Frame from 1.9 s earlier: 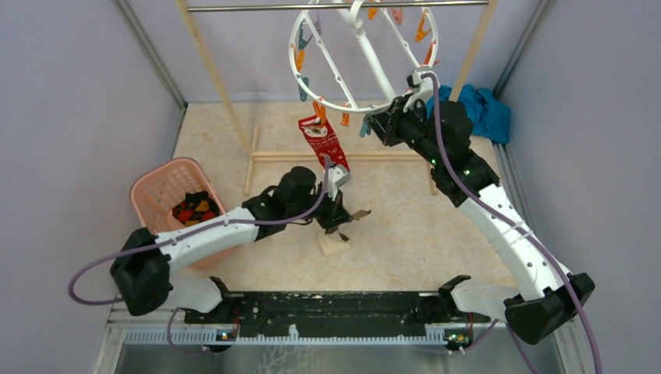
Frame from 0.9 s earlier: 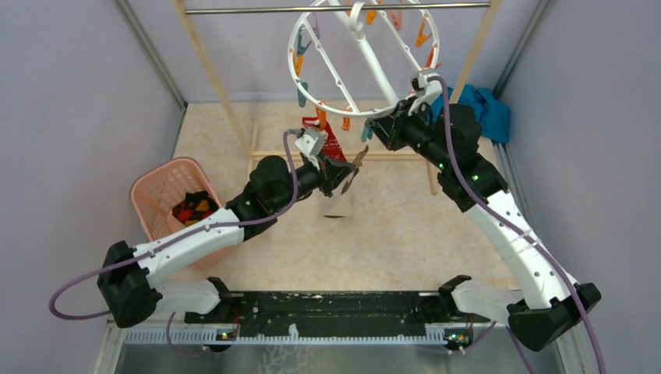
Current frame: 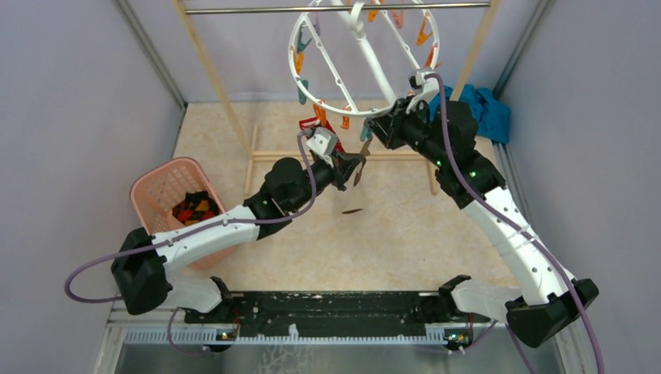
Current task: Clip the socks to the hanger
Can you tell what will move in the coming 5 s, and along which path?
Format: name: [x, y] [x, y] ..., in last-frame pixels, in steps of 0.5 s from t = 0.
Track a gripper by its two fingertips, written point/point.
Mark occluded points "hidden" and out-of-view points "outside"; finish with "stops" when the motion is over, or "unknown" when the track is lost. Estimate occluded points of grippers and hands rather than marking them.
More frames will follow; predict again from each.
beige and brown sock: [355, 183] [358, 180] [358, 177] [358, 176] [364, 176] [364, 172] [364, 166] [363, 157] [357, 155] [350, 153] [343, 151]
red patterned sock: [325, 148] [326, 149] [324, 148] [325, 148] [327, 148] [327, 148] [326, 147] [324, 144] [321, 140] [317, 136] [314, 132]
left gripper: [364, 156]/[362, 159] [362, 150]/[361, 153] [363, 147]/[363, 150] [367, 144]/[367, 147] [367, 142]/[367, 145] [369, 139]/[370, 142] [368, 134]/[373, 141] [360, 125]/[374, 143] [355, 126]/[372, 145] [351, 126]/[369, 147] [347, 127]/[366, 149]
right gripper: [367, 120]/[370, 126] [367, 120]/[370, 126] [368, 120]/[371, 126] [368, 119]/[371, 125] [369, 118]/[371, 124] [369, 117]/[371, 123] [367, 119]/[374, 129] [366, 125]/[381, 144] [374, 126]/[388, 147] [382, 126]/[395, 149] [390, 126]/[402, 152]

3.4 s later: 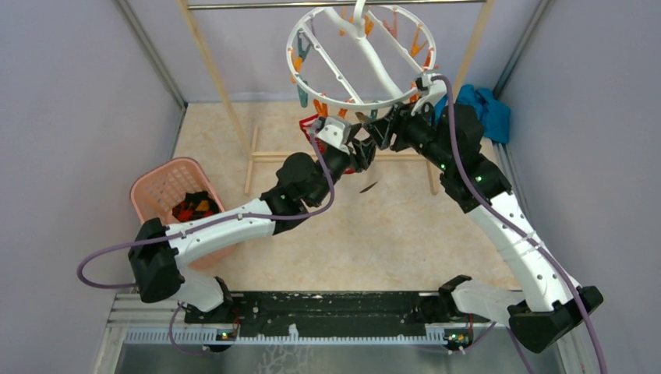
beige and brown sock: [365, 157] [358, 155] [351, 153] [344, 151] [337, 149] [330, 147] [323, 145] [312, 147] [317, 149] [322, 151] [324, 150]
red patterned sock: [324, 145] [321, 141] [318, 136] [315, 132] [312, 128] [308, 124] [305, 120] [301, 117] stops
left gripper: [360, 125]/[375, 143] [356, 126]/[372, 145] [352, 126]/[369, 147] [347, 127]/[367, 149] [343, 127]/[364, 151] [339, 128]/[361, 153] [334, 129]/[359, 155] [328, 122]/[355, 151] [341, 119]/[366, 140] [354, 116]/[378, 129] [362, 115]/[382, 122]
right gripper: [365, 125]/[380, 144] [373, 125]/[387, 146] [381, 126]/[394, 149] [389, 126]/[400, 151] [397, 127]/[407, 154] [405, 127]/[414, 156] [413, 128]/[421, 159] [420, 128]/[428, 162] stops

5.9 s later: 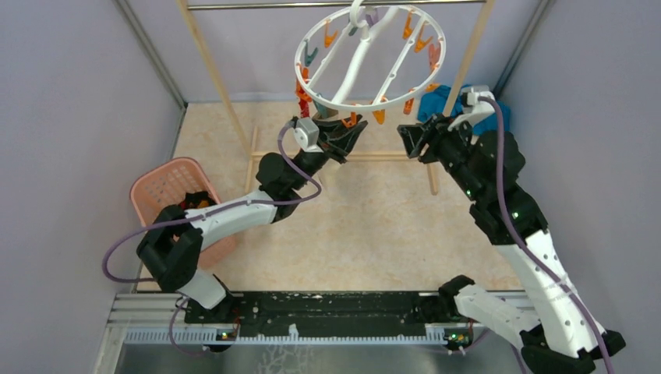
beige and brown sock: [319, 146] [324, 147] [327, 150] [319, 152] [311, 153] [304, 157] [307, 157] [310, 157] [313, 157] [316, 157] [319, 157]
red patterned sock: [305, 115] [304, 115] [304, 116] [296, 119] [287, 123] [278, 128] [281, 128] [285, 128] [289, 128] [293, 127] [297, 127]
white round clip hanger: [370, 57] [369, 57] [367, 57] [358, 58] [349, 59] [341, 60] [344, 60] [348, 60] [351, 60] [355, 61] [359, 61]
left gripper: [351, 119]/[367, 122] [353, 120]/[366, 125] [354, 122]/[365, 127] [352, 123]/[362, 130] [349, 125]/[360, 132] [347, 126]/[357, 134] [333, 130]/[341, 140] [318, 133]/[325, 146] [303, 137]/[308, 152] [289, 141]/[292, 159] [274, 144]/[275, 165]
right gripper: [398, 126]/[410, 157] [374, 124]/[386, 153] [352, 122]/[365, 149] [350, 122]/[362, 144] [348, 121]/[360, 140] [346, 121]/[357, 135] [348, 122]/[359, 135] [350, 122]/[360, 136] [352, 123]/[361, 136] stops

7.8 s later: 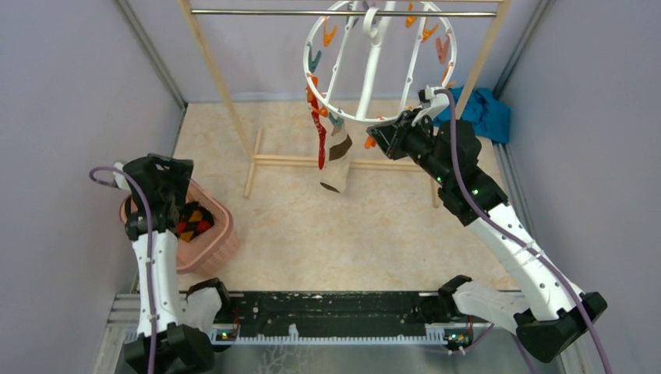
black, red and yellow argyle sock: [192, 221] hidden hidden [191, 212] [193, 184] [230, 177] [285, 192] [305, 202] [304, 189] [282, 194] [270, 200]
pink laundry basket: [181, 223] [182, 219] [184, 215] [189, 210] [208, 204] [214, 202] [212, 202] [210, 202] [209, 205] [171, 222] [141, 233]
left gripper: [190, 165]/[182, 199] [189, 189]/[184, 213] [187, 213]/[186, 226] [196, 208]/[196, 215] [192, 177]/[192, 181] [223, 169]/[222, 173] [274, 183]/[273, 186] [296, 194]/[295, 198] [296, 183]/[295, 186] [276, 183]/[264, 189] [285, 182]/[264, 187]

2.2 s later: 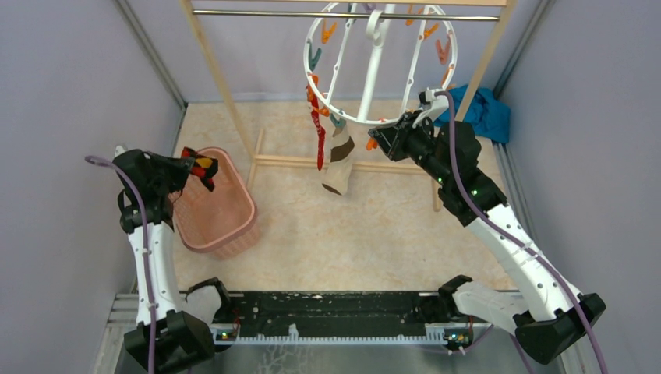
black, red and yellow argyle sock: [199, 168] [254, 183] [308, 198] [304, 197] [302, 185] [270, 200] [270, 200] [270, 200] [272, 204] [292, 207] [334, 198]
pink laundry basket: [215, 202] [213, 202] [211, 202] [210, 203] [206, 208] [149, 231] [140, 234] stops
left gripper: [193, 161]/[193, 165] [244, 175]/[244, 179] [296, 189]/[295, 192] [296, 190]/[295, 193] [294, 179]/[292, 182] [269, 184]/[251, 191] [292, 188]/[272, 190] [304, 198]/[286, 197] [304, 200]/[291, 200] [307, 198]/[304, 201] [333, 184]/[332, 188]

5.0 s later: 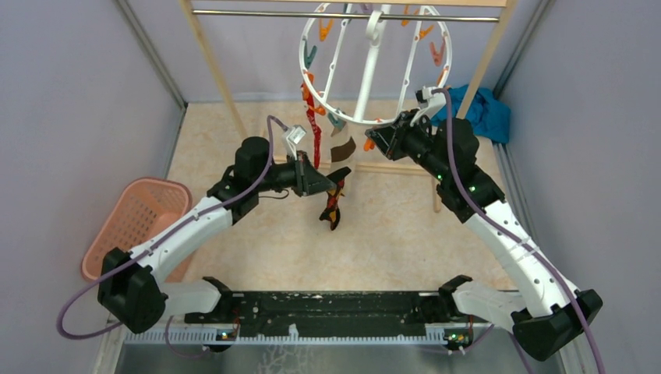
black, red and yellow argyle sock: [335, 197] [342, 182] [350, 168] [350, 178] [357, 180] [356, 177] [361, 174] [365, 176] [368, 178] [368, 174] [372, 172]
left gripper: [335, 184]/[334, 188] [343, 170]/[342, 174] [350, 156]/[349, 160] [350, 167]/[349, 171] [353, 169]/[352, 172] [353, 166]/[352, 169] [359, 162]/[358, 165] [365, 161]/[364, 164] [369, 162]/[368, 165] [370, 159]/[369, 162] [373, 156]/[372, 159]

